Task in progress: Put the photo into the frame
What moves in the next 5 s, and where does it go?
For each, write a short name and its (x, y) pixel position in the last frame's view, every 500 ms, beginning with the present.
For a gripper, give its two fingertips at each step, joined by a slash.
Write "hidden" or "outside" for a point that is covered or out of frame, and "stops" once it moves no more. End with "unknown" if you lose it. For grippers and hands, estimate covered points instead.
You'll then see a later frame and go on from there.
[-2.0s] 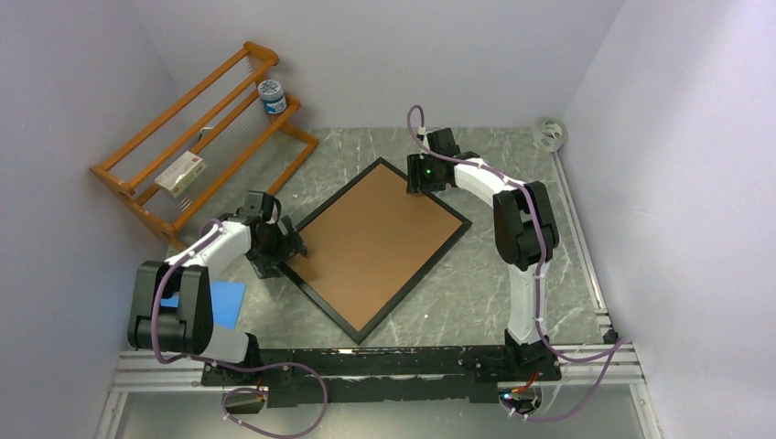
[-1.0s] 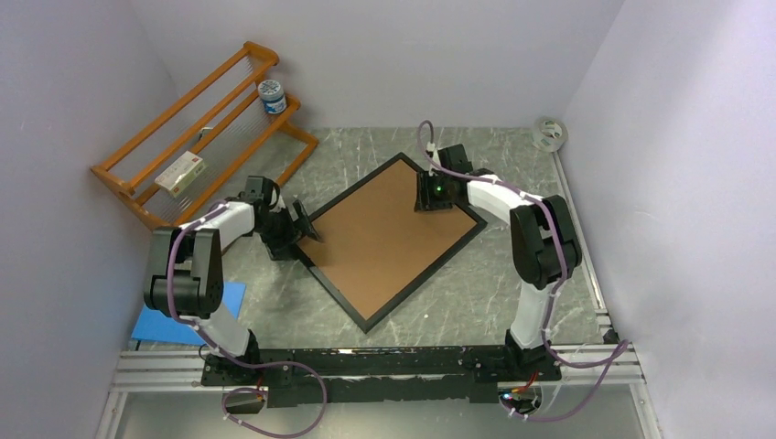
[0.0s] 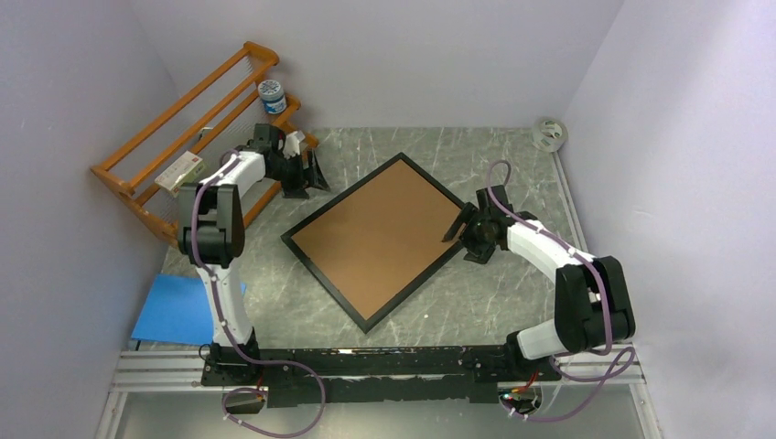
black picture frame with brown backing: (384, 234) (395, 235) (405, 235) (411, 237) stops
robot's left gripper: (310, 196)/(329, 189) (323, 212)/(333, 208) (330, 232)/(332, 231) (352, 269)/(356, 268) (330, 249)/(345, 243) (340, 228)/(352, 220) (348, 224)/(353, 221) (349, 225)/(353, 222) (349, 225)/(353, 222) (349, 225)/(353, 222) (346, 231)/(356, 224)
robot's right gripper: (445, 239)/(465, 255) (441, 242)/(455, 253) (455, 226)/(466, 232) (458, 197)/(473, 204) (433, 185)/(443, 192) (364, 221)/(365, 222) (355, 231)/(356, 231) (355, 233)/(356, 234) (359, 234)/(361, 235) (364, 232)/(367, 233) (366, 247)/(370, 248)

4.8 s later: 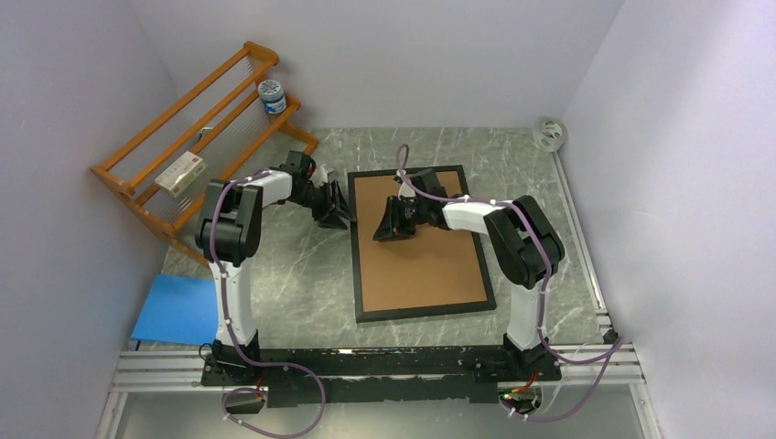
robot's right gripper: (373, 238)/(377, 239) (354, 269)/(356, 269) (356, 275)/(357, 275) (360, 276)/(360, 276) (366, 278)/(366, 278) (367, 269)/(372, 269) (358, 274)/(358, 274) (359, 275)/(361, 275) (358, 275)/(362, 275) (374, 248)/(380, 248) (357, 197)/(359, 198)

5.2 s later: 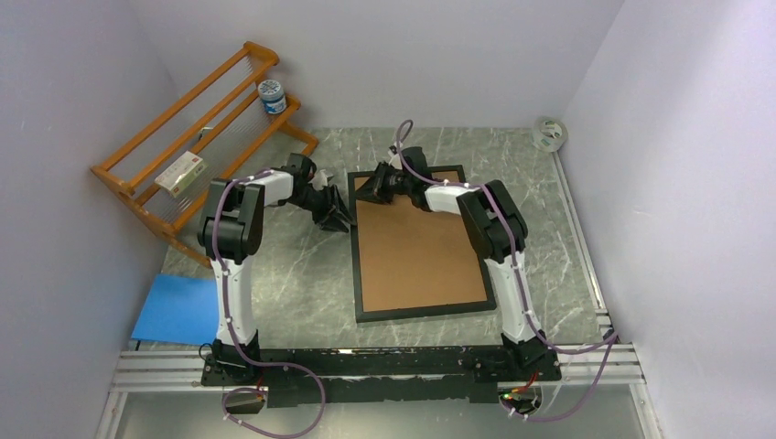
black picture frame with brown backing: (416, 240) (416, 240) (416, 240) (416, 240) (416, 240) (416, 240) (416, 240) (416, 240) (412, 242) (399, 246) (390, 243)
robot's left gripper: (348, 231)/(355, 224) (349, 229)/(354, 225) (349, 229)/(354, 225) (350, 229)/(354, 225) (350, 229)/(354, 225) (350, 229)/(354, 225) (348, 230)/(354, 224) (342, 217)/(352, 208) (346, 212)/(355, 204) (356, 196)/(361, 191) (331, 193)/(349, 184)
robot's right gripper: (354, 194)/(355, 195) (350, 179)/(351, 180) (352, 189)/(353, 190) (355, 190)/(356, 191) (356, 191)/(357, 192) (358, 192)/(360, 193) (387, 187)/(393, 189) (463, 188)/(483, 200) (457, 237)/(482, 251) (426, 276)/(450, 284) (422, 251)/(450, 258)

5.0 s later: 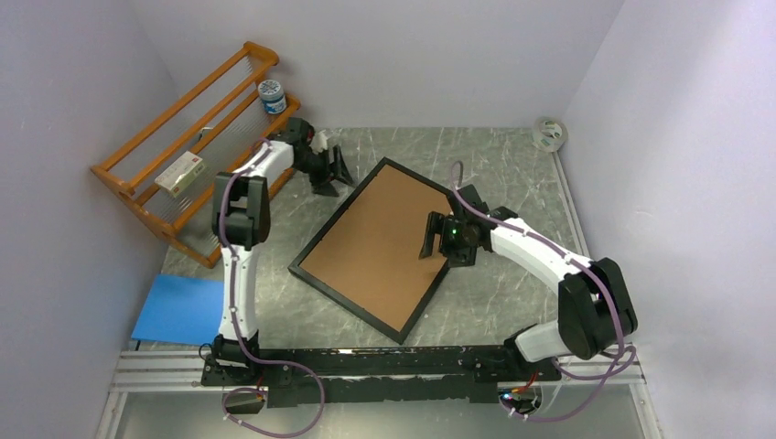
robot's left gripper: (338, 194)/(354, 185) (282, 212)/(304, 198) (288, 265)/(299, 255) (291, 264)/(299, 257) (292, 263)/(299, 257) (292, 263)/(299, 257) (292, 263)/(299, 257) (285, 263)/(305, 244) (290, 276)/(309, 256) (303, 274)/(318, 254) (303, 244)/(316, 225)
robot's right gripper: (421, 256)/(449, 263) (362, 239)/(373, 239) (320, 273)/(324, 273) (320, 287)/(322, 287) (326, 282)/(327, 282) (325, 281)/(328, 281) (330, 265)/(335, 265) (360, 217)/(372, 217) (423, 163)/(449, 169) (437, 178)/(459, 187) (453, 202)/(474, 214)

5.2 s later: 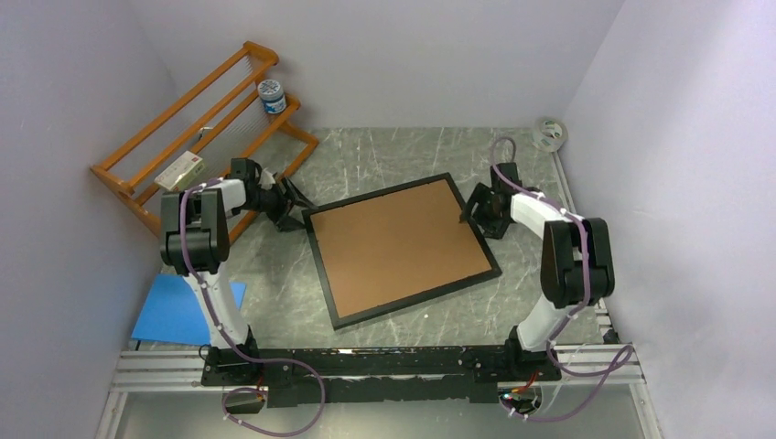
robot's left gripper: (306, 225)/(317, 207) (305, 223)/(321, 206) (316, 250)/(321, 244) (318, 250)/(321, 246) (318, 250)/(320, 247) (318, 250)/(320, 247) (319, 251)/(321, 248) (319, 253)/(321, 250) (316, 256)/(322, 249) (314, 252)/(324, 238) (314, 249)/(324, 235)
robot's right gripper: (460, 221)/(481, 234) (452, 207)/(474, 219) (341, 241)/(347, 242) (316, 265)/(319, 266) (323, 276)/(326, 277) (326, 276)/(330, 278) (329, 276)/(333, 278) (336, 273)/(340, 274) (355, 255)/(362, 256) (452, 187)/(472, 194) (486, 217)/(502, 229)

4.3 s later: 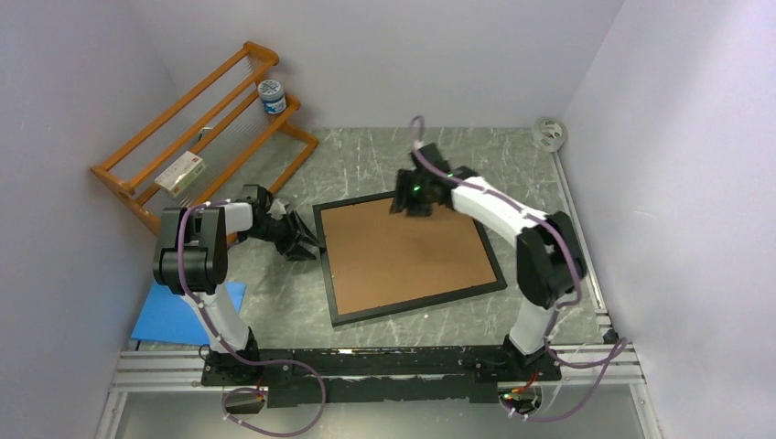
robot's left gripper: (315, 256)/(323, 245) (314, 250)/(324, 237) (315, 239)/(325, 226) (321, 229)/(330, 216) (340, 189)/(349, 178) (330, 185)/(350, 173) (299, 206)/(320, 194) (308, 256)/(327, 242) (317, 248)/(333, 233) (327, 222)/(338, 211) (326, 227)/(331, 222)
robot's right gripper: (393, 211)/(408, 214) (485, 211)/(502, 222) (481, 229)/(499, 241) (476, 239)/(492, 251) (462, 266)/(476, 280) (482, 236)/(498, 252) (472, 179)/(487, 191) (456, 189)/(472, 200) (456, 204)/(472, 215) (451, 218)/(466, 229) (368, 210)/(373, 212)

